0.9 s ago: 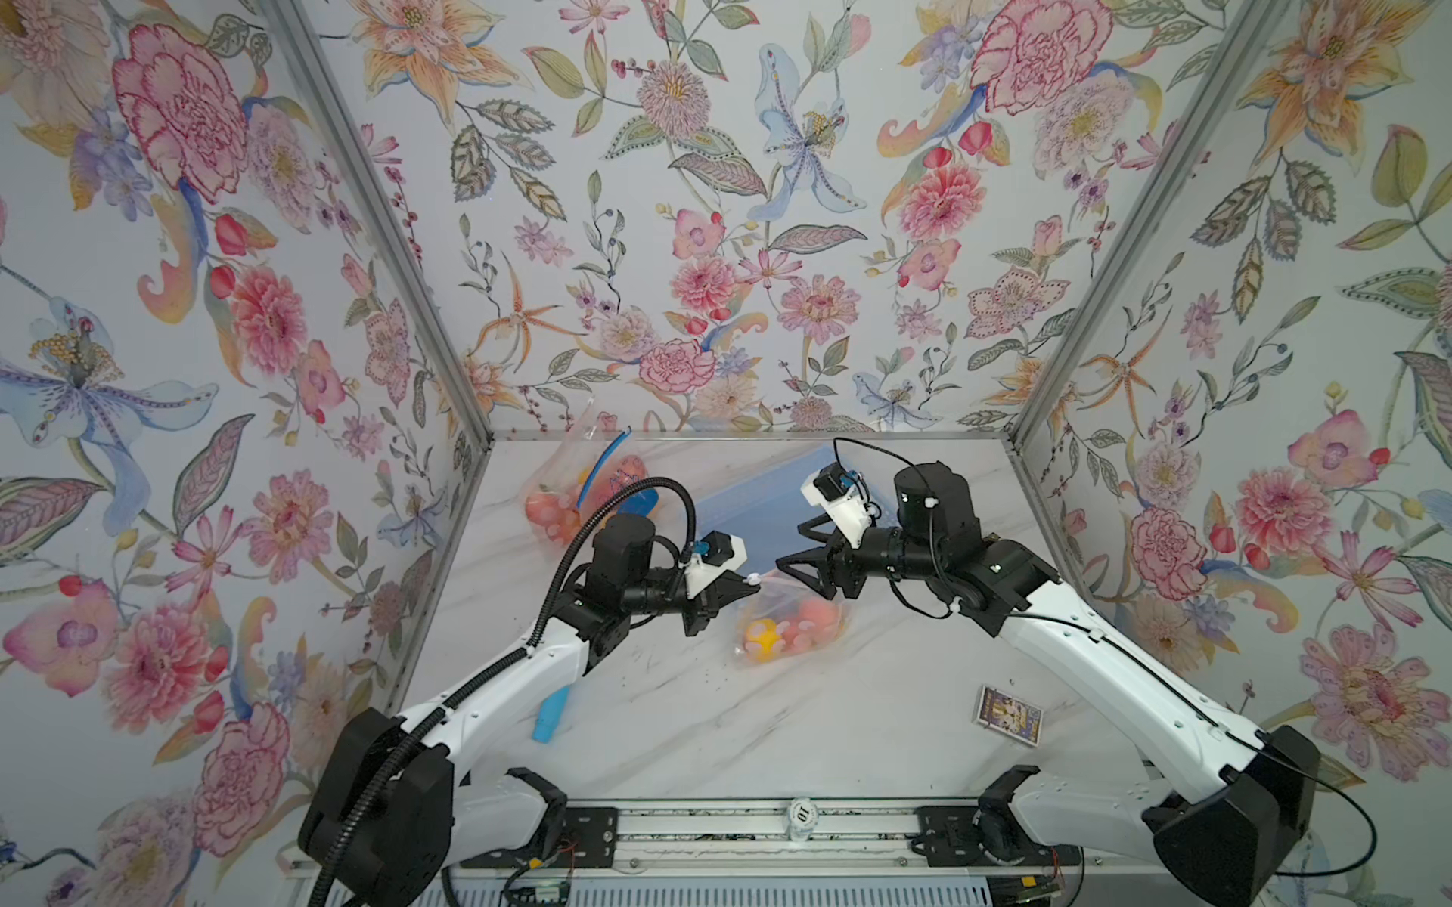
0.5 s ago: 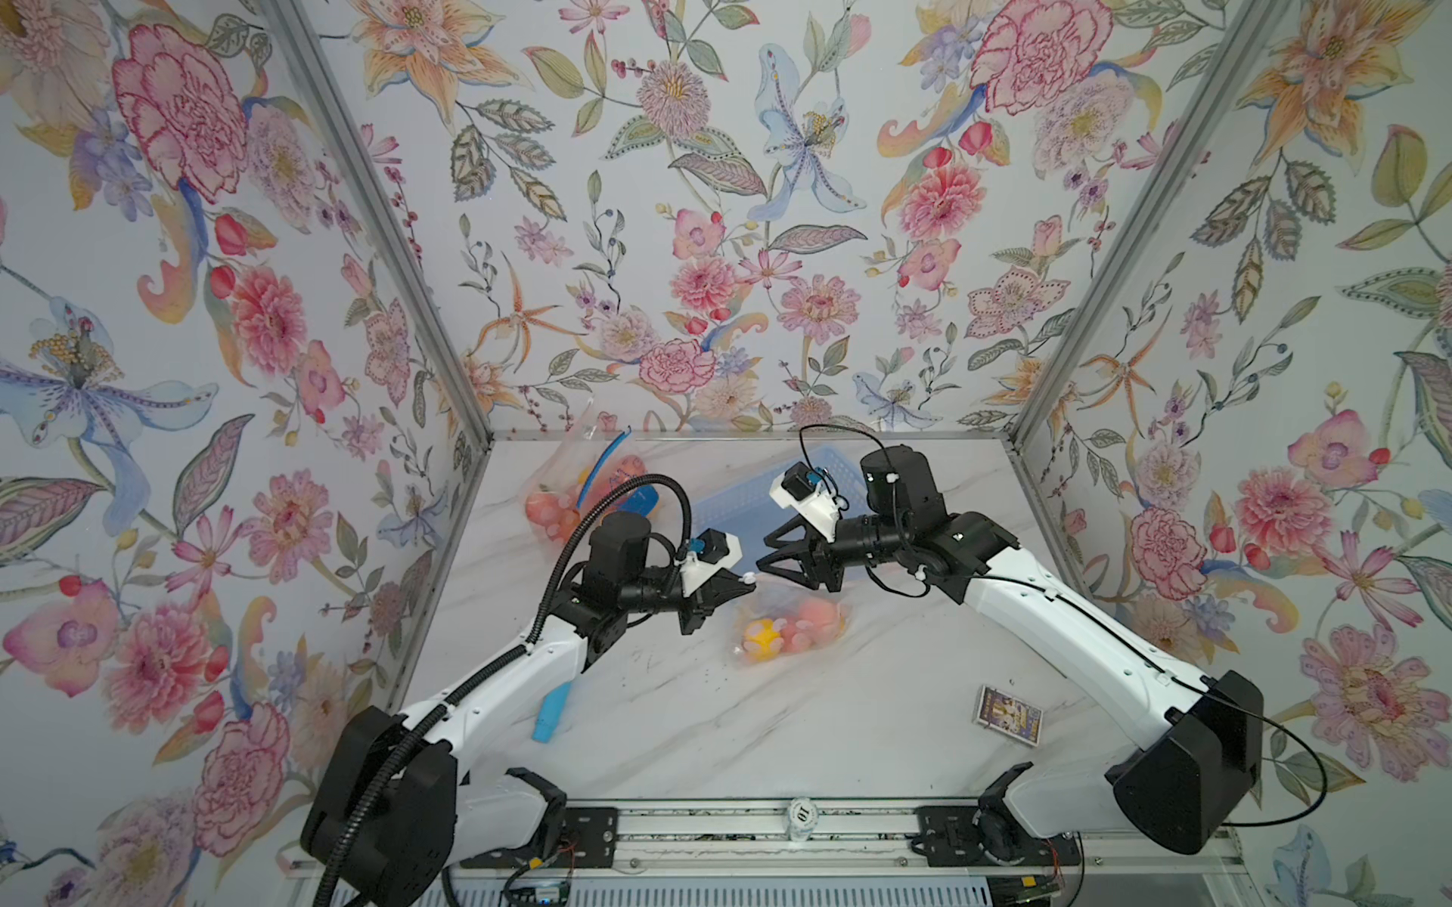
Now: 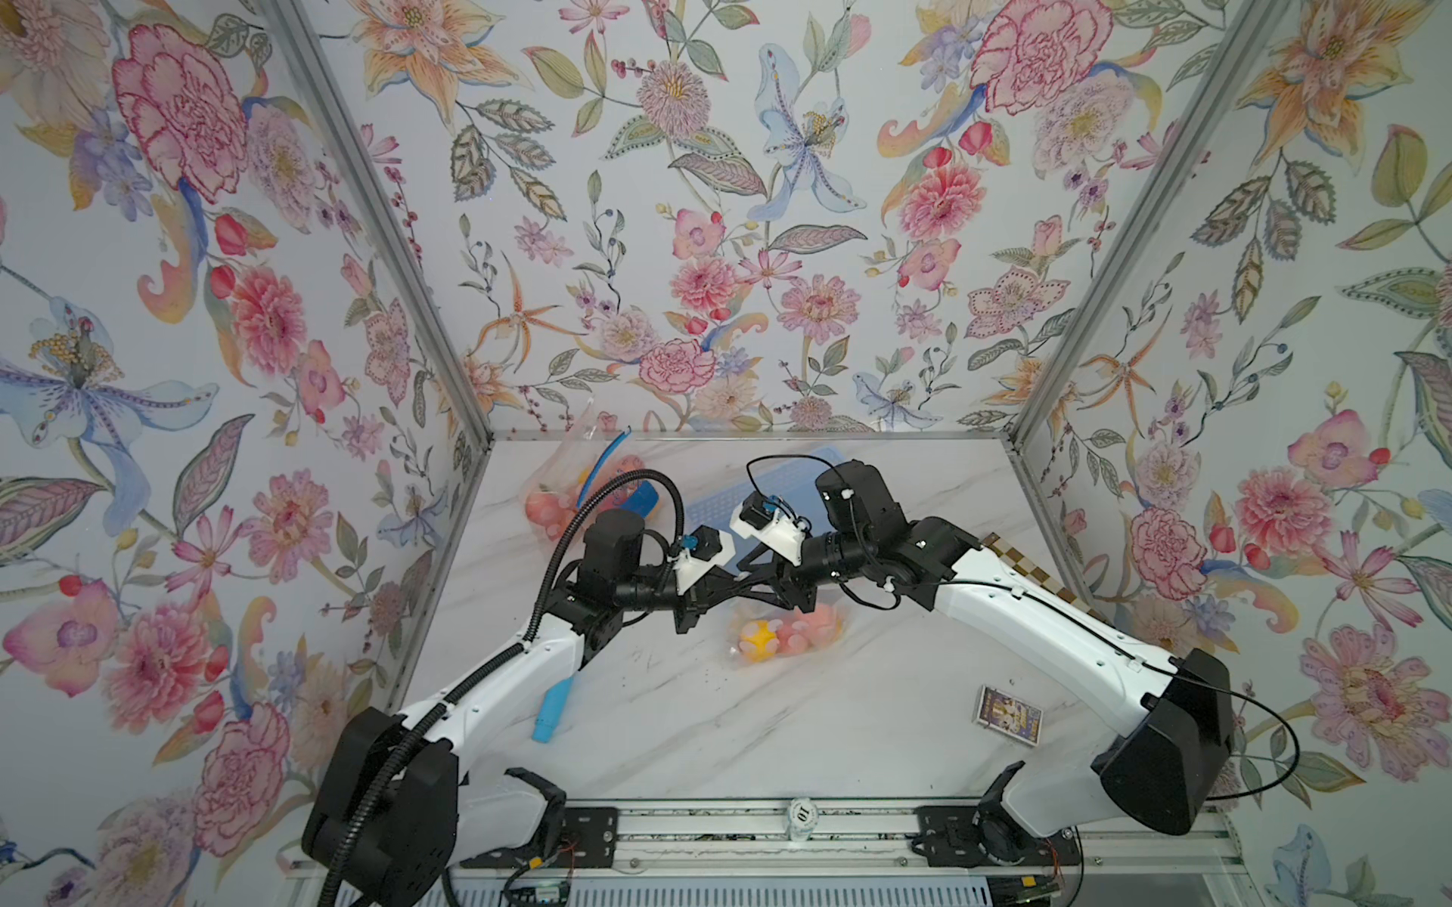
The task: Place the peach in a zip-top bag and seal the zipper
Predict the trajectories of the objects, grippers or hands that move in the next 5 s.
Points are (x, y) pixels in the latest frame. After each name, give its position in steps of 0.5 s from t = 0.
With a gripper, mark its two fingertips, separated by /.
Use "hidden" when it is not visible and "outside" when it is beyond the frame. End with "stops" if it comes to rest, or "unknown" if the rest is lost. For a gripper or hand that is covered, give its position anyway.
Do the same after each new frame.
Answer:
clear zip-top bag with pink zipper holding peaches: (787, 621) (787, 621) (784, 621) (778, 621) (771, 621) (746, 616) (721, 612) (700, 607) stops
robot's left gripper: (749, 586)/(749, 586) (748, 587)/(748, 587) (747, 587)/(747, 587) (737, 585)/(738, 585) (719, 580)/(719, 581) (692, 572)/(693, 572) (660, 556)/(660, 556) (640, 550)/(641, 550) (629, 554)/(629, 554) (624, 552)/(625, 552) (616, 533)/(647, 542)
robot's right gripper: (734, 590)/(740, 569) (736, 583)/(739, 574) (738, 580)/(739, 577) (747, 581)/(749, 578) (754, 582)/(755, 578) (755, 582)/(756, 579) (755, 582)/(757, 579) (759, 585)/(761, 581) (763, 584)/(764, 581) stops

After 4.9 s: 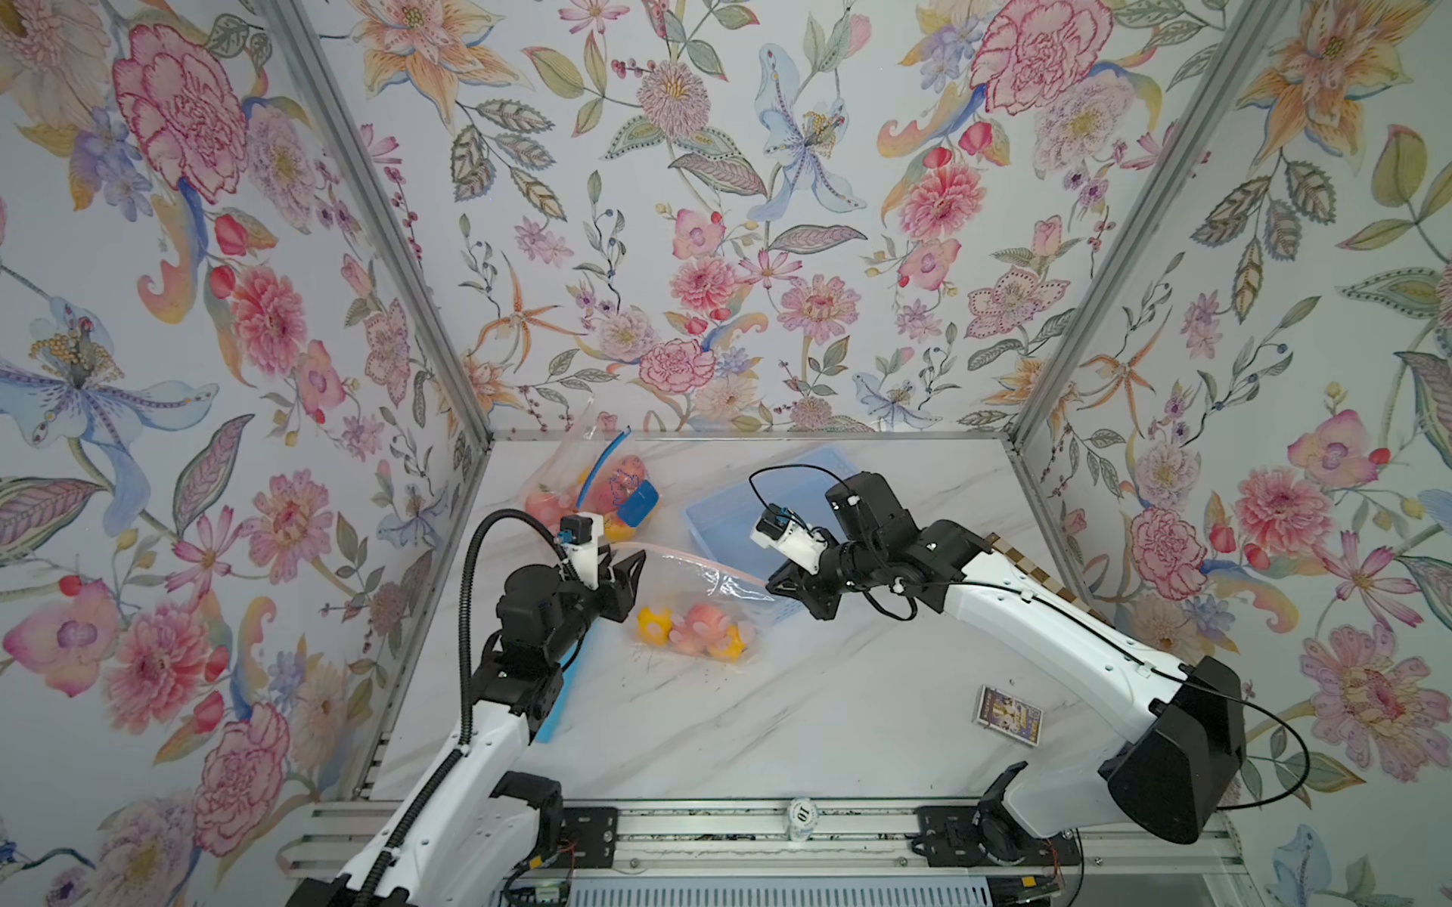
clear zip-top bag with pink zipper holding peaches: (692, 605) (695, 611) (697, 615) (696, 617) (688, 605) (657, 541) (647, 500) (649, 505) (650, 518) stops
robot's left gripper: (616, 546)/(643, 553) (649, 495)/(676, 516) (686, 545)/(703, 572) (699, 562)/(707, 580) (695, 562)/(695, 563) (657, 506)/(657, 507) (627, 461)/(628, 461) (638, 464)/(639, 464) (651, 481)/(665, 480) (609, 469)/(650, 467) (526, 555)/(589, 540)
robot's right gripper: (770, 588)/(771, 585) (767, 586)/(768, 582) (763, 586)/(764, 583) (763, 587)/(764, 583) (759, 592)/(770, 565) (782, 573)/(821, 522) (795, 548)/(846, 511) (803, 544)/(857, 516) (816, 541)/(873, 517) (853, 536)/(917, 521) (915, 561)/(984, 564)

